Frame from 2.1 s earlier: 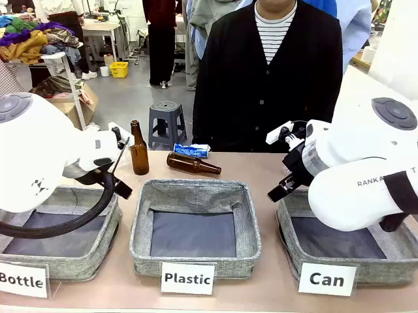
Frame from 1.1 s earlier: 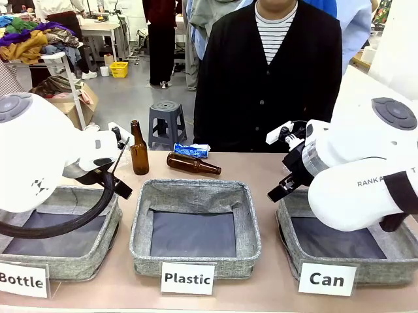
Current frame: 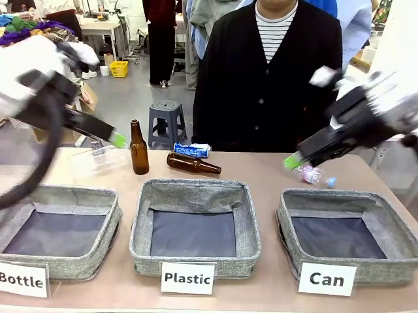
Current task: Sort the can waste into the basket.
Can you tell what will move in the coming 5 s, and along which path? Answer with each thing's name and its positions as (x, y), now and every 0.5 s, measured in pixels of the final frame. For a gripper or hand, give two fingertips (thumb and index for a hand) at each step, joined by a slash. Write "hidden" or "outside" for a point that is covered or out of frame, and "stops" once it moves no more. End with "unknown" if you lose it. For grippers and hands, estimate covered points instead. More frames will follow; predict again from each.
large clear plastic bottle: (101, 160) (101, 160) (101, 160) (101, 160) (101, 160) (96, 140) (92, 120) (108, 130) (155, 184) (162, 215) (162, 214)
hand on the left: outside (203, 141)/(197, 144) (200, 85)/(197, 91) (119, 98)/(106, 102) (106, 148)/(84, 146) (106, 133)/(78, 126) (105, 117)/(73, 105) (126, 125)/(91, 117) (178, 166)/(145, 175) (183, 183)/(150, 192) (194, 143)/(179, 151)
robot's left gripper: (123, 142)/(102, 134) outside outside outside outside (36, 104)/(30, 116) outside outside outside outside (39, 91)/(44, 96)
robot's right gripper: (308, 165)/(285, 165) outside outside outside stops

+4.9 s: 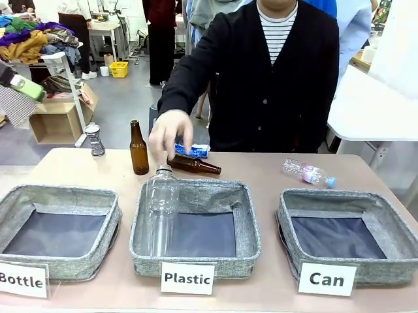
brown glass bottle: (193, 164) (193, 164) (193, 164) (193, 164) (193, 164) (193, 164) (193, 164) (193, 164) (193, 164) (195, 159) (195, 146)
hand on the left: (188, 151)/(170, 158) (217, 113)/(213, 120) (219, 138)/(215, 145) outside outside outside (218, 133)/(213, 136) (219, 121)/(216, 129) (206, 153)/(196, 166) (205, 151)/(197, 165) (205, 139)/(197, 153)
robot's left gripper: (45, 94)/(50, 98) outside outside (101, 83)/(93, 67) (161, 96)/(155, 71) (167, 98)/(162, 73) (172, 101)/(172, 78) (108, 67)/(113, 46) outside/(0, 91) (25, 124)/(29, 103) (95, 114)/(100, 95)

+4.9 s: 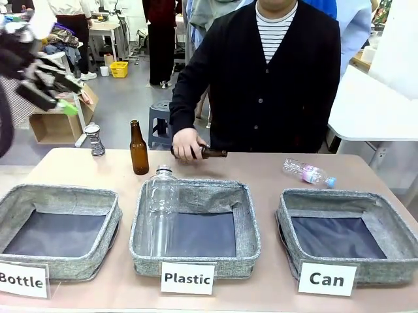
brown glass bottle: (197, 152) (187, 124) (126, 141) (98, 191) (80, 222) (77, 226) (74, 230) stops
hand on the left: (206, 145)/(200, 158) (197, 118)/(187, 133) (142, 143)/(114, 152) (115, 190)/(87, 189) (117, 203)/(92, 197) (161, 162)/(146, 161) (206, 121)/(200, 125) (222, 123)/(219, 130) outside outside (216, 142)/(214, 148)
robot's left gripper: (82, 113)/(87, 93) (62, 103)/(68, 82) outside outside outside outside (11, 118)/(2, 103) (114, 90)/(107, 72) (176, 104)/(176, 85) (189, 125)/(191, 109) (189, 130)/(191, 114)

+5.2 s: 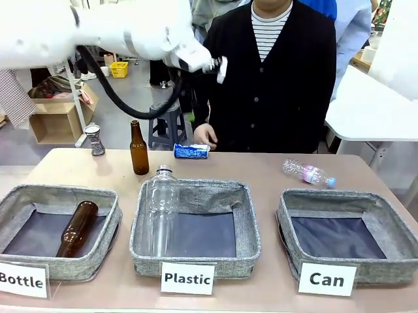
brown glass bottle: (77, 231) (77, 231) (77, 231) (77, 231) (77, 231) (77, 231) (77, 231) (48, 232) (35, 232) (29, 231) (29, 231)
brown glass bottle: (138, 149) (138, 149) (138, 149) (138, 149) (132, 150) (103, 154) (82, 214) (71, 233) (59, 233) (54, 232) (54, 232)
hand on the left: (216, 142)/(214, 148) (208, 110)/(204, 115) (174, 133)/(154, 140) (151, 152)/(127, 159) (143, 161)/(127, 166) (118, 164)/(96, 167) (103, 210)/(73, 206) (102, 202)/(78, 204) (163, 131)/(153, 137) outside outside
robot's left gripper: (186, 117)/(189, 100) (98, 53)/(87, 37) (4, 125)/outside (30, 128)/(19, 115) (26, 124)/(13, 112) outside outside outside outside outside (117, 85)/(107, 63)

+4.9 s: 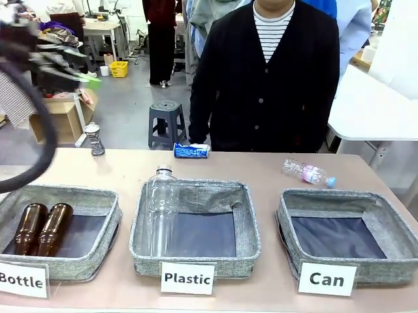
small plastic bottle with blue cap: (308, 173) (308, 173) (308, 173) (308, 173) (308, 173) (308, 173) (308, 174) (299, 155) (265, 171) (227, 186) (188, 232)
hand on the right: outside outside outside (283, 145)/(281, 153) (295, 151)/(301, 162) (301, 165)/(299, 177) (302, 167)/(299, 180) (296, 146)/(290, 156) (260, 160)/(253, 173) (221, 177)/(214, 193) (218, 178)/(212, 193)
robot's left gripper: (98, 86)/(87, 65) (159, 103)/(159, 77) (163, 142)/(169, 122) (175, 141)/(179, 123) (173, 132)/(174, 114) (183, 144)/(183, 128) (183, 159)/(184, 145) (183, 160)/(184, 151) (181, 152)/(182, 144) (164, 118)/(164, 118) (109, 82)/(112, 78)

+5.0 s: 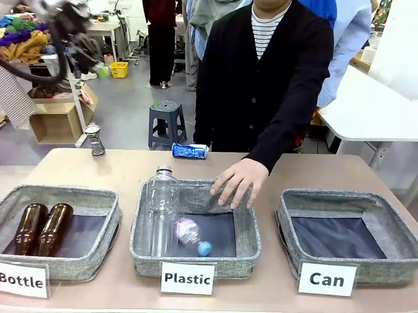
hand on the right: (218, 178)/(212, 193) (263, 127)/(254, 137) (277, 116)/(272, 120) outside outside outside outside outside outside outside outside
robot's left gripper: (109, 82)/(112, 78) (58, 87)/(64, 83) (61, 114)/(72, 101) (111, 118)/(116, 104) (166, 133)/(170, 116) (190, 145)/(192, 128) (182, 152)/(185, 137) (181, 162)/(183, 150) (182, 164)/(184, 154) stops

